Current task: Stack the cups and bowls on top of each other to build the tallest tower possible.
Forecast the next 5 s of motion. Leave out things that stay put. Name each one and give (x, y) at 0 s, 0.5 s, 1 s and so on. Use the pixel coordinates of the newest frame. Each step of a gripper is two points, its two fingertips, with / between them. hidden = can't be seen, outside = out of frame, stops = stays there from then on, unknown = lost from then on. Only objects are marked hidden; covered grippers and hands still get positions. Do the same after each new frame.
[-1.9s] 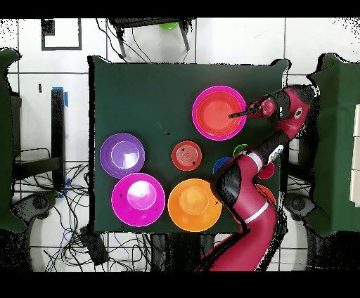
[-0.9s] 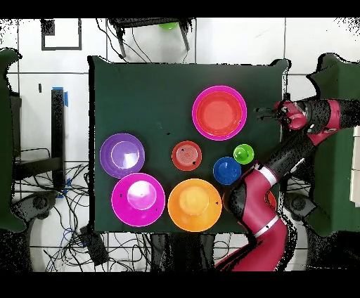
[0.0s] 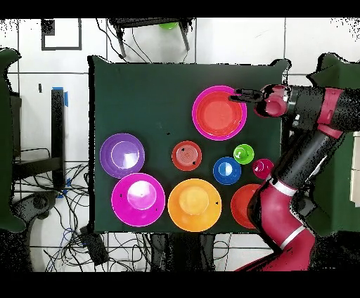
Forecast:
gripper: (239, 96)/(242, 91) (214, 96)/(222, 92) (194, 96)/(205, 95) (182, 99)/(194, 99) (179, 107)/(191, 107) (174, 121)/(185, 123) (174, 139)/(184, 141) (174, 155)/(183, 160) (176, 166)/(184, 172) (176, 173)/(183, 179) (176, 175)/(183, 182)

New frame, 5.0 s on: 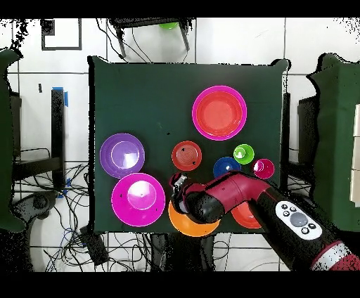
gripper: (176, 175)/(183, 182) (179, 178)/(185, 185) (180, 184)/(186, 192) (174, 193)/(179, 200) (175, 192)/(180, 199) (179, 190)/(185, 198) (184, 186)/(189, 193) (183, 184)/(189, 191) (178, 185)/(184, 192) (181, 189)/(181, 189) (181, 189)/(181, 189)

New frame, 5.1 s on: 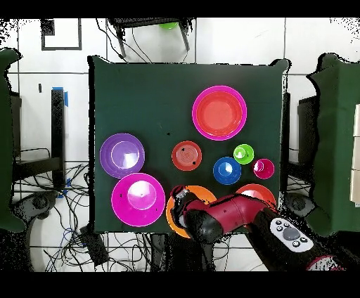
gripper: (181, 189)/(181, 189) (178, 185)/(184, 193) (178, 186)/(184, 193) (174, 188)/(180, 195) (171, 193)/(177, 200) (171, 194)/(177, 201) (172, 194)/(178, 201) (173, 193)/(179, 200) (174, 193)/(180, 200) stops

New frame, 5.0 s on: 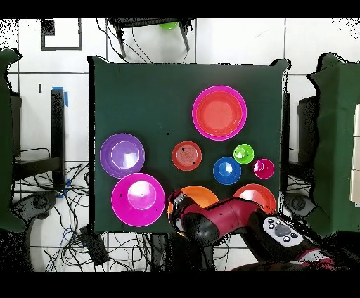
large orange bowl: (194, 212) (194, 212) (195, 213) (196, 210) (198, 199) (200, 180) (203, 174) (197, 172) (177, 154) (154, 131) (127, 89)
gripper: (175, 190)/(181, 198) (177, 189)/(182, 196) (179, 191)/(180, 192) (183, 189)/(184, 190) (191, 180)/(191, 181) (195, 171)/(195, 171) (202, 165)/(202, 165) (197, 166)/(197, 166) (175, 155)/(175, 155) (143, 124)/(143, 124) (114, 87)/(114, 87)

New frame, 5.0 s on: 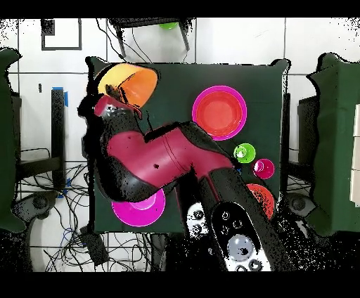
large orange bowl: (127, 89) (123, 60) (145, 46) (147, 47) (146, 44) (149, 33) (147, 36) (143, 47) (141, 58) (143, 74) (141, 79)
gripper: (110, 81)/(110, 81) (117, 48)/(117, 48) (142, 39)/(142, 39) (143, 45)/(143, 45) (139, 34)/(139, 34) (144, 23)/(144, 23) (142, 35)/(142, 35) (134, 44)/(134, 44) (135, 59)/(135, 59) (140, 78)/(140, 78) (136, 83)/(136, 83)

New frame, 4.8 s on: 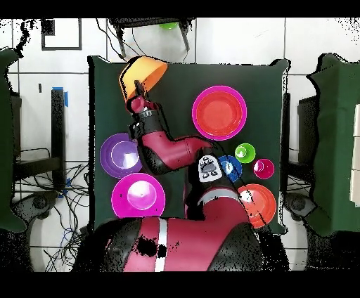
large orange bowl: (142, 78) (139, 80) (132, 81) (130, 79) (133, 82) (134, 86) (133, 85) (132, 85) (131, 85) (130, 88) (132, 90)
gripper: (140, 81)/(140, 81) (131, 84)/(131, 84) (125, 86)/(125, 86) (126, 81)/(126, 81) (129, 84)/(129, 84) (129, 87)/(129, 87) (129, 86)/(129, 86) (128, 86)/(128, 86) (126, 86)/(126, 86) (123, 92)/(123, 92) (132, 96)/(132, 96)

